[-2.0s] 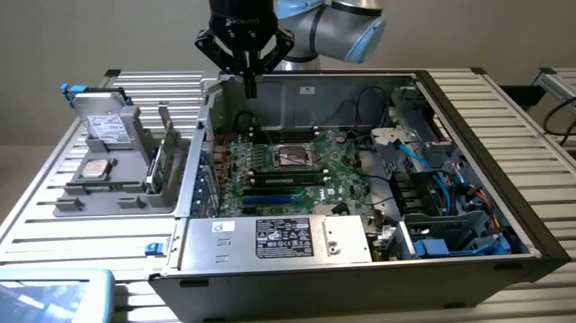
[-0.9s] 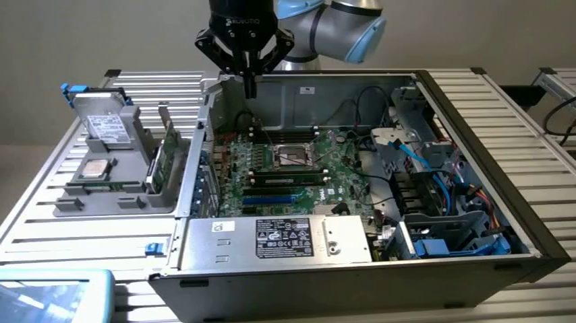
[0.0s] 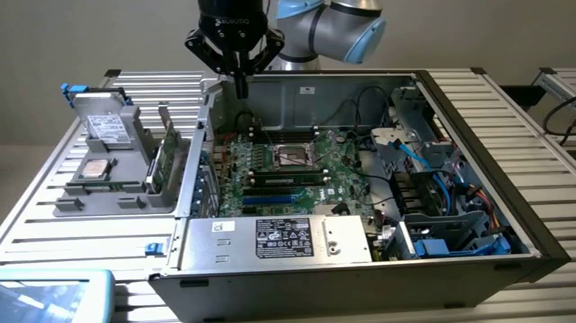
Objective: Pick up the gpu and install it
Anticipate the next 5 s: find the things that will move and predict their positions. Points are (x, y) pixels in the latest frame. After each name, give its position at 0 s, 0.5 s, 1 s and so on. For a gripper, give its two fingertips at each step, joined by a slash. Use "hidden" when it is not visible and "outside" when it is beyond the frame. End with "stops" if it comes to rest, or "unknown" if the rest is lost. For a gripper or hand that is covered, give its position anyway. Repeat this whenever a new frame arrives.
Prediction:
gripper: (243, 93)/(242, 93) (233, 93)/(232, 93) (218, 94)/(217, 94) (203, 95)/(202, 95) (188, 96)/(187, 96) (174, 98)/(173, 98) (159, 101)/(158, 101) (146, 105)/(145, 105) stops

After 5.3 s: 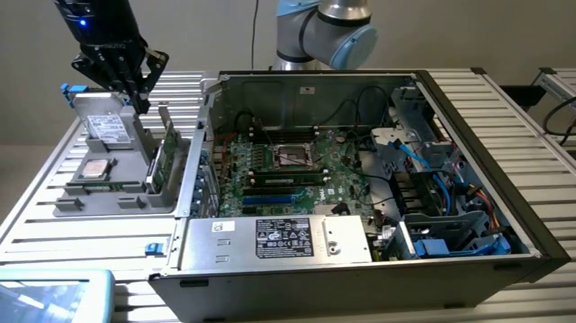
gripper: (143, 108)/(142, 108) (143, 108)/(142, 108) (144, 108)/(142, 108) (149, 108)/(136, 108) (149, 109)/(131, 109) (145, 111)/(127, 111) (145, 113)/(127, 113) (146, 116)/(128, 116) (147, 118)/(128, 119) (150, 121)/(127, 122) (151, 126)/(129, 126)

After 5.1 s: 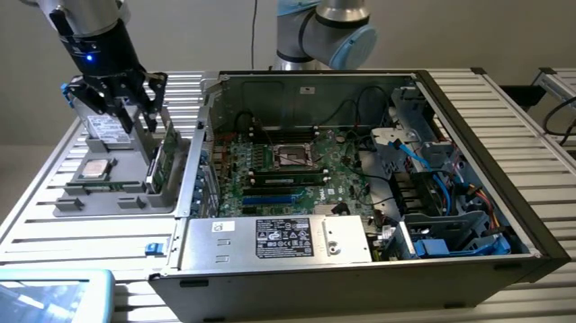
gripper: (152, 126)/(130, 127) (154, 130)/(132, 131) (155, 134)/(134, 135) (156, 140)/(135, 140) (158, 144)/(137, 145) (161, 148)/(140, 149) (163, 150)/(142, 151) (163, 151)/(143, 152) (164, 152)/(144, 153) stops

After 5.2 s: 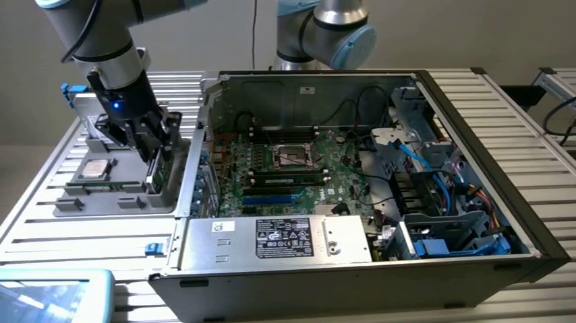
green graphics card: (163, 156) (163, 156) (163, 156) (163, 156) (163, 156) (163, 156) (162, 157) (160, 156) (158, 152) (154, 144) (150, 135)
gripper: (166, 156)/(147, 156) (167, 158)/(147, 158) (168, 159)/(148, 159) (168, 160)/(149, 161) (168, 162)/(149, 162) (168, 162)/(150, 162) (164, 162)/(155, 162) (164, 162)/(155, 162) (161, 156)/(152, 156) (158, 147)/(148, 147) (154, 138)/(144, 138)

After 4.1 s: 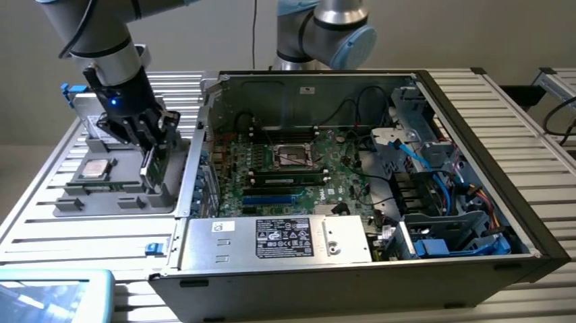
green graphics card: (157, 152) (153, 143) (149, 134) (145, 125) (143, 116) (145, 105) (147, 95) (151, 86) (164, 83) (178, 83) (192, 84)
gripper: (161, 154)/(151, 154) (157, 146)/(147, 146) (153, 136)/(143, 137) (149, 127)/(139, 127) (145, 116)/(134, 116) (144, 105)/(133, 105) (147, 94)/(135, 94) (155, 82)/(143, 82) (168, 77)/(156, 77) (184, 78)/(172, 78) (200, 78)/(187, 78)

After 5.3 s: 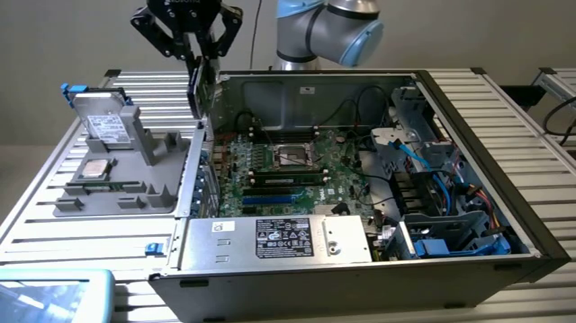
green graphics card: (202, 84) (217, 89) (232, 96) (248, 103) (264, 108) (276, 113) (284, 117) (292, 121) (294, 122) (297, 123) (300, 124)
gripper: (209, 79)/(196, 79) (225, 82)/(213, 82) (241, 89)/(229, 89) (254, 95)/(242, 95) (269, 101)/(257, 101) (283, 106)/(272, 106) (290, 110)/(279, 110) (295, 115)/(283, 115) (302, 118)/(291, 118) stops

